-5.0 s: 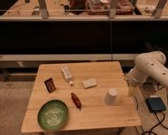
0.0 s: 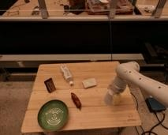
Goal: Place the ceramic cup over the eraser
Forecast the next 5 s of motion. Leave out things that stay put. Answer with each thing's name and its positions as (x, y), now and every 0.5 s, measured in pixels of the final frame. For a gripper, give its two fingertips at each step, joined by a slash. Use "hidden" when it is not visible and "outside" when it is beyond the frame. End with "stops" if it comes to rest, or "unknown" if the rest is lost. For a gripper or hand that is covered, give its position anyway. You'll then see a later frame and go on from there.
white ceramic cup: (111, 97) (107, 95) (102, 93) (98, 91) (93, 89) (89, 87) (85, 85) (80, 83) (76, 81) (71, 79) (67, 77)
robot's right gripper: (113, 103)/(108, 88) (111, 103)/(106, 89) (109, 103)/(105, 90) (107, 101)/(104, 92) (104, 95)/(103, 90) (98, 87)/(96, 82) (92, 81)/(90, 76) (80, 79)/(78, 74) (74, 78)/(71, 73) (66, 77)/(64, 73) (61, 76)/(59, 72)

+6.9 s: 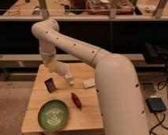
white ceramic cup: (60, 68) (55, 64) (52, 65) (49, 67) (47, 70) (46, 72) (46, 74) (46, 74) (47, 75) (46, 75) (46, 77)
robot's right gripper: (50, 70)/(47, 66) (45, 64)/(42, 60) (43, 64)/(41, 59) (42, 65)/(39, 60) (40, 67)/(37, 62) (38, 70)/(36, 65) (38, 71)/(36, 66) (38, 71)/(36, 67) (39, 72)/(36, 67) (38, 73)/(35, 68) (38, 73)/(37, 72)

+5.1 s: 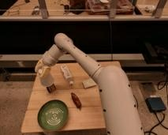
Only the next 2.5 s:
white ceramic cup: (46, 78) (47, 80) (47, 81) (47, 83) (47, 84) (47, 84)
robot's right gripper: (38, 73)/(37, 72) (38, 75)/(38, 74) (39, 77)/(38, 75) (39, 78)/(38, 77) (40, 81)/(37, 76) (40, 82)/(37, 77)

